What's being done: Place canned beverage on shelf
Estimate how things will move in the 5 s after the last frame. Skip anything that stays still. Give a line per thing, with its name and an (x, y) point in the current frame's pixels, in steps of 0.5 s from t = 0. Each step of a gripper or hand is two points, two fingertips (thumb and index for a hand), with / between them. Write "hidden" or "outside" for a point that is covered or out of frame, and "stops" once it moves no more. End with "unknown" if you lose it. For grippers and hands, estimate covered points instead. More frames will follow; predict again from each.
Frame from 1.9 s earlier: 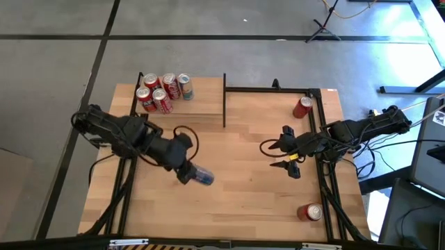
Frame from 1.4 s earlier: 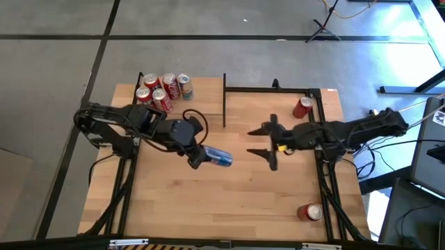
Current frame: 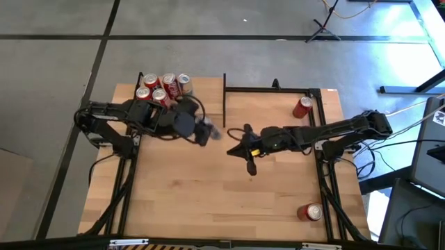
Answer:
silver and blue can: (209, 128) (189, 110) (183, 99) (184, 100) stops
robot's left gripper: (203, 121)/(211, 128) (181, 102)/(191, 107) (176, 89)/(186, 93) (180, 92)/(189, 96) (178, 91)/(190, 96) (182, 89)/(194, 94) (182, 82)/(192, 91) (182, 93)/(187, 105) (184, 95)/(189, 106) (185, 98)/(189, 110) (186, 99)/(189, 112)
robot's right gripper: (227, 152)/(227, 152) (233, 151)/(233, 151) (234, 151)/(234, 151) (235, 152)/(235, 151) (235, 152)/(235, 151) (234, 151)/(234, 151) (241, 121)/(241, 121) (287, 89)/(288, 88) (297, 89)/(312, 81) (299, 96)/(312, 89) (299, 102)/(313, 95)

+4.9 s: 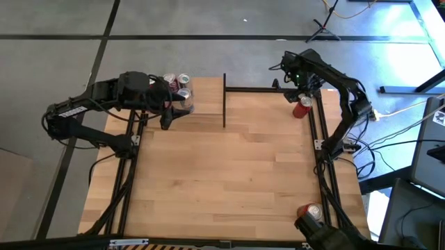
red soda can: (302, 108) (302, 108) (304, 111) (297, 111) (284, 115) (283, 115) (283, 115) (283, 115) (281, 108) (248, 90) (218, 100)
robot's left gripper: (186, 100)/(189, 111) (186, 99)/(189, 112) (186, 99)/(189, 112) (186, 99)/(189, 112) (186, 99)/(189, 112) (186, 99)/(189, 112) (186, 99)/(189, 112) (186, 99)/(189, 112) (185, 98)/(188, 111) (179, 92)/(184, 105) (192, 87)/(197, 98)
robot's right gripper: (300, 102)/(313, 95) (299, 104)/(312, 96) (300, 113)/(312, 105) (294, 111)/(304, 104) (278, 117)/(289, 107) (278, 106)/(289, 96) (280, 111)/(293, 104) (279, 116)/(291, 109) (280, 111)/(288, 105) (251, 94)/(258, 86) (223, 105)/(227, 94)

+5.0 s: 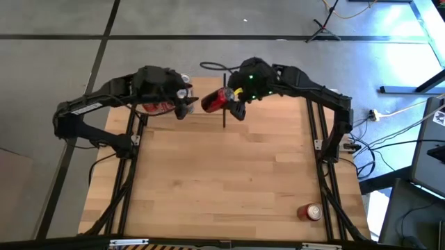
red soda can: (218, 100) (213, 102) (211, 95) (209, 87) (207, 81) (205, 82) (202, 87) stops
human hand: outside outside outside outside (217, 245)/(232, 238) (215, 239)/(229, 228) (211, 240)/(223, 231) (208, 245)/(217, 238) stops
robot's left gripper: (192, 87)/(197, 98) (201, 98)/(203, 105) (189, 93)/(192, 100) (171, 86)/(173, 92) stops
robot's right gripper: (223, 105)/(227, 94) (214, 106)/(217, 94) (212, 95)/(215, 85) (206, 84)/(208, 80) (210, 71)/(213, 66) (207, 74)/(213, 67) (202, 85)/(207, 77) (202, 85)/(207, 77) (201, 90)/(208, 77) (201, 92)/(207, 82) (201, 92)/(207, 82)

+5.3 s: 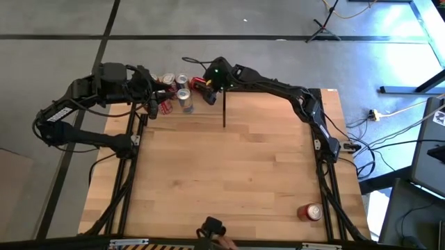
red soda can: (202, 86) (202, 85) (209, 76) (216, 67) (221, 62) (218, 63) (213, 68) (209, 76) (207, 103) (202, 122) (217, 148)
human hand: (206, 246)/(214, 239) (207, 244)/(222, 233) outside outside outside outside outside outside outside outside outside
robot's left gripper: (172, 87)/(175, 93) (172, 87)/(175, 93) (171, 83)/(174, 90) (180, 68)/(190, 78) (197, 60)/(208, 70) (207, 58)/(215, 68) (208, 55)/(214, 64) (205, 65)/(209, 76) (206, 91)/(203, 103) (203, 111)/(203, 123) (213, 142)/(215, 154)
robot's right gripper: (201, 94)/(208, 83) (202, 93)/(209, 82) (204, 83)/(210, 73) (214, 70)/(219, 58) (222, 70)/(225, 55) (219, 76)/(219, 60) (214, 74)/(215, 57) (224, 84)/(225, 62) (234, 112)/(228, 97) (233, 116)/(232, 101) (243, 150)/(240, 135)

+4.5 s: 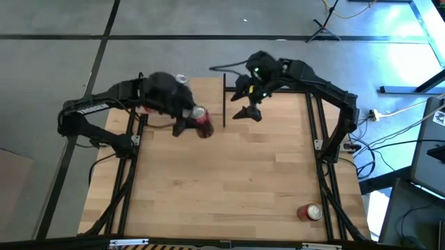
red soda can: (202, 122) (217, 148) (229, 167) (234, 172) (233, 173) (233, 173) (232, 174) (231, 173) (230, 176) (228, 174) (236, 167)
robot's left gripper: (203, 111)/(203, 123) (213, 142)/(215, 154) (232, 160)/(235, 172) (235, 163)/(237, 178) (228, 178)/(230, 194) (224, 187)/(230, 201) (223, 174)/(231, 185) (220, 175)/(229, 187) (221, 174)/(230, 185) (215, 169)/(224, 180) (216, 166)/(226, 177)
robot's right gripper: (233, 116)/(232, 101) (243, 150)/(240, 135) (255, 154)/(254, 137) (256, 160)/(254, 143) (251, 160)/(250, 143) (239, 161)/(240, 145) (240, 175)/(239, 158) (243, 170)/(242, 153) (234, 169)/(234, 151) (237, 177)/(236, 159) (237, 175)/(236, 158)

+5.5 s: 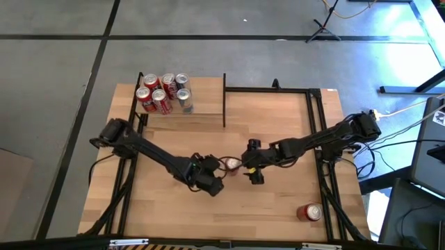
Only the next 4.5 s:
red soda can: (232, 166) (232, 165) (234, 167) (235, 170) (236, 172) (236, 172) (236, 170) (231, 152) (221, 117) (213, 100)
robot's left gripper: (212, 166)/(222, 178) (216, 145)/(226, 156) (218, 157)/(227, 168) (218, 162)/(227, 174) (215, 168)/(223, 181) (214, 167)/(222, 180) (214, 168)/(222, 181) (201, 155)/(207, 168) (188, 127)/(192, 142) (188, 119)/(193, 132)
robot's right gripper: (243, 173)/(242, 156) (237, 168)/(238, 151) (241, 168)/(240, 151) (255, 170)/(250, 153) (243, 176)/(239, 158) (236, 178)/(233, 161) (232, 177)/(230, 161) (228, 158)/(225, 146) (218, 120)/(215, 107) (213, 101)/(208, 91)

